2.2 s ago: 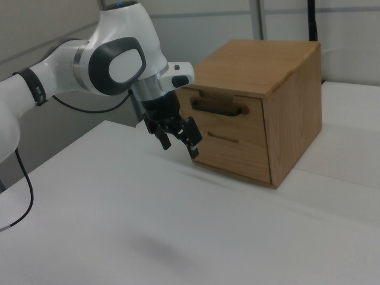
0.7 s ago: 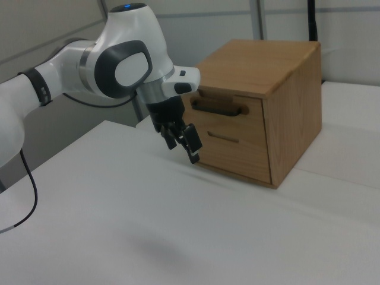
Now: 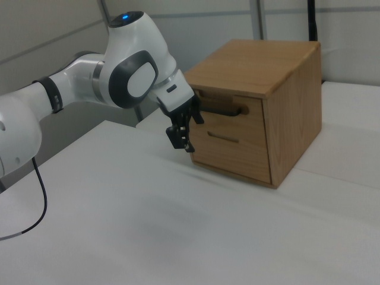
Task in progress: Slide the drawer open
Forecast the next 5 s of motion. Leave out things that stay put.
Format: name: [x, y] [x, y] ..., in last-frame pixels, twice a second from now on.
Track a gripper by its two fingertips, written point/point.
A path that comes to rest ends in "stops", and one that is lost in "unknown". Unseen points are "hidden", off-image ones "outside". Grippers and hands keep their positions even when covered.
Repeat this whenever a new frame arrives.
wooden drawer with black handle: [224, 113] [224, 113] [224, 113] [224, 113] [224, 113] [221, 116] [214, 124] [207, 132] [201, 138] [198, 142] [194, 145]
gripper: [193, 150]/[201, 124] [192, 138]/[203, 111] [208, 129]/[214, 102] [216, 126]/[220, 102] [220, 120]/[221, 112] [217, 122]/[218, 117] [206, 132]/[207, 127] [190, 147]/[191, 142] [178, 157]/[180, 152] [168, 166]/[170, 160] [166, 168]/[168, 161]

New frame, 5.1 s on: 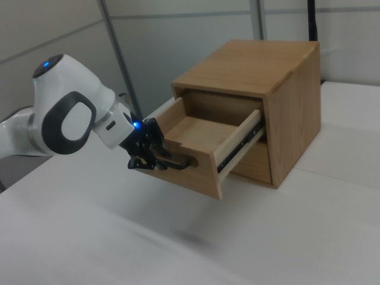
gripper: [165, 168]/[168, 157] [158, 170]/[166, 142] [141, 183]/[139, 157] [130, 183]/[108, 171] [135, 182]/[108, 174] [135, 179]/[108, 171] [145, 178]/[117, 171] [146, 176]/[118, 169] [147, 177]/[119, 169] [147, 172]/[119, 165] [149, 172]/[121, 164]

